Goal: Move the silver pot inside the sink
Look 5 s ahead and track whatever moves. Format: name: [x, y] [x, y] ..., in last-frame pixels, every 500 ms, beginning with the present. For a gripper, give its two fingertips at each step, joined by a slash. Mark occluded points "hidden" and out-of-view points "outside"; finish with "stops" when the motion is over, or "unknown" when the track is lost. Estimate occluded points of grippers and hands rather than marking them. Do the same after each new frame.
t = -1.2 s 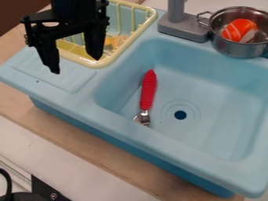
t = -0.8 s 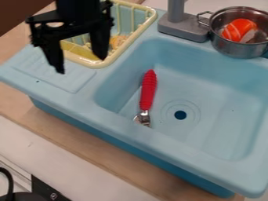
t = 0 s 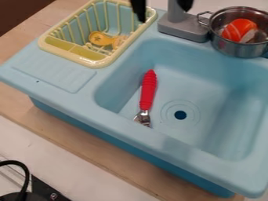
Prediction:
silver pot: [242, 32] [242, 32] [242, 32] [242, 32] [242, 32] [242, 32] [242, 33] [245, 39] [247, 46] [235, 60] [219, 74]
toy salmon sushi: [239, 31] [239, 31] [239, 31] [239, 31] [242, 31] [245, 31] [248, 33] [249, 38] [250, 45] [240, 59] [223, 72]
black robot gripper: [142, 22]/[186, 11] [172, 30]/[213, 20] [182, 37]/[221, 26] [190, 39]/[229, 27] [196, 48]/[234, 37] [199, 56]/[236, 44] [206, 59]/[234, 49] [213, 58]/[227, 52] [212, 58]/[218, 55] [197, 68]/[203, 66] [181, 82]/[187, 80]

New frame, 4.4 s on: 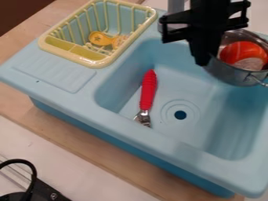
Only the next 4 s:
silver pot: [239, 57] [222, 71] [206, 85] [204, 94] [211, 100] [215, 103] stops
toy salmon sushi: [244, 56] [227, 69] [210, 83] [207, 92] [215, 98] [221, 101] [223, 102] stops
black robot gripper: [201, 65]/[206, 63] [184, 80]/[190, 77] [168, 94]/[175, 91] [166, 103]/[173, 100] [174, 109]/[182, 105] [176, 111]/[188, 108] [166, 106]/[193, 100] [148, 92]/[193, 81] [137, 83]/[182, 73]

